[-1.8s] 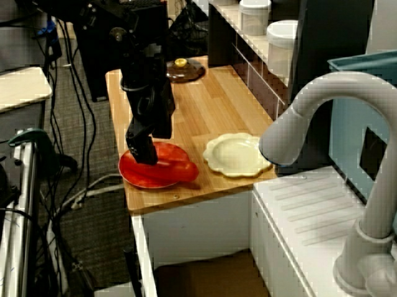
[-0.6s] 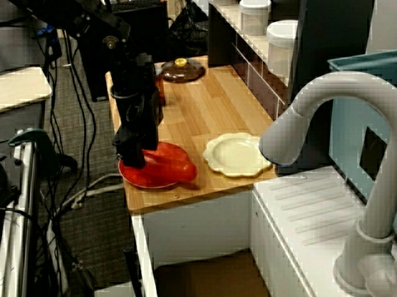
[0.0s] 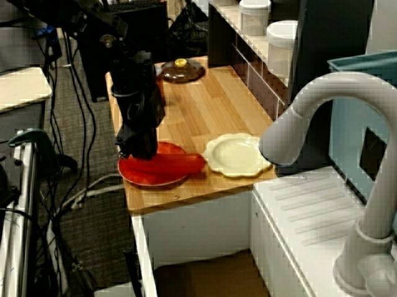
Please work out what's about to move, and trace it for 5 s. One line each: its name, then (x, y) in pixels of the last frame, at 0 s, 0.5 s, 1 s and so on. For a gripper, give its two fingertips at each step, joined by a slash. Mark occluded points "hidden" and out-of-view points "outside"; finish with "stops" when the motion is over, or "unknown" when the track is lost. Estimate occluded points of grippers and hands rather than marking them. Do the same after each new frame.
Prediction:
red toy sausage: (163, 163) (164, 161) (165, 160) (166, 160) (163, 159) (159, 148) (158, 111) (186, 110) (218, 112) (228, 121) (224, 127)
black robot gripper: (143, 158)/(148, 154) (141, 162)/(153, 147) (143, 169)/(158, 145) (149, 181)/(164, 151) (152, 180)/(163, 153) (152, 167)/(160, 145) (150, 129)/(157, 108) (179, 128)/(183, 107) (212, 130)/(214, 109) (223, 138)/(224, 117) (217, 142)/(220, 121)

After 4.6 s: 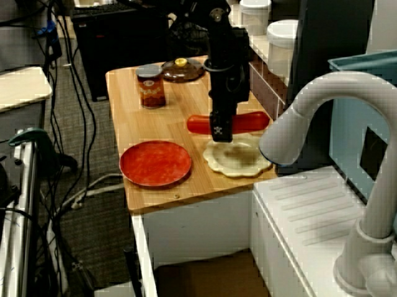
red toy sausage: (228, 124) (223, 128) (219, 133) stops
red-labelled food can: (151, 87) (151, 87) (151, 87) (151, 87) (151, 87) (151, 87) (151, 87) (151, 87) (151, 87) (151, 87) (162, 86)
black robot gripper: (222, 141)/(224, 120) (216, 142)/(219, 122) (210, 143)/(214, 123) (195, 130)/(200, 111) (174, 110)/(179, 94) (154, 91)/(159, 77) (134, 67)/(141, 57) (123, 64)/(130, 53) (118, 83)/(127, 69) (118, 104)/(127, 87) (140, 117)/(146, 101)

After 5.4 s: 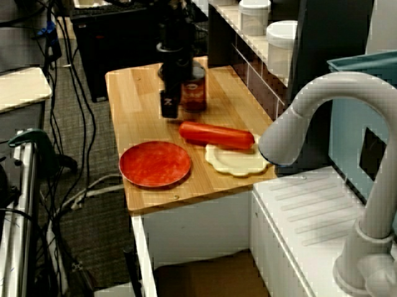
red-labelled food can: (193, 90) (202, 91) (212, 92) stops
black robot gripper: (170, 118)/(174, 102) (172, 113)/(176, 98) (174, 108)/(178, 93) (154, 92)/(159, 79) (145, 78)/(151, 66) (152, 70)/(158, 59) (157, 66)/(164, 57) (161, 63)/(170, 55) (166, 66)/(177, 58) (168, 68)/(182, 59) (174, 71)/(187, 60)

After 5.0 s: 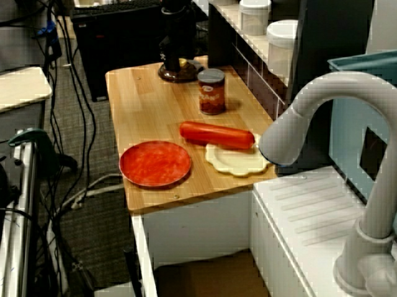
black robot gripper: (174, 71)/(187, 60) (179, 67)/(185, 62) (178, 66)/(183, 62) (173, 69)/(184, 61) (169, 72)/(184, 61) (166, 72)/(182, 61) (164, 69)/(179, 58) (166, 61)/(180, 49) (168, 53)/(181, 41) (174, 55)/(186, 44) (176, 56)/(187, 45)

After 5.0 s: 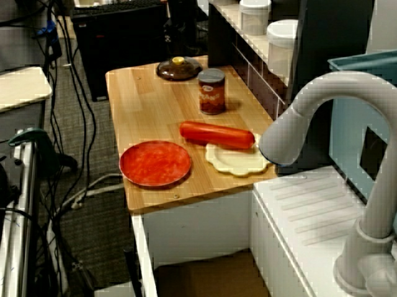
brown lid with yellow knob: (179, 69) (179, 69) (179, 69) (177, 70) (176, 71) (175, 72) (174, 72) (174, 72) (174, 73) (171, 75) (160, 81)
black robot gripper: (176, 56)/(187, 45) (175, 62)/(185, 51) (174, 66)/(183, 56) (174, 67)/(181, 58) (174, 67)/(179, 61) (172, 67)/(181, 59) (170, 69)/(183, 59) (169, 73)/(184, 63) (172, 72)/(181, 66) (168, 73)/(178, 68) (156, 79)/(168, 73)

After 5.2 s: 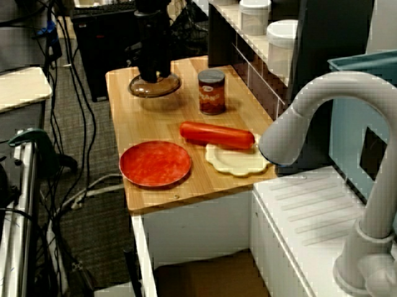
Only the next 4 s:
brown lid with yellow knob: (154, 85) (140, 100) (144, 106) (147, 113) stops
black robot gripper: (151, 82)/(164, 76) (135, 98)/(150, 91) (138, 104)/(154, 96) (141, 110)/(158, 100) (142, 110)/(162, 95) (144, 110)/(161, 94) (152, 122)/(167, 105) (169, 126)/(181, 107) (179, 129)/(189, 109)

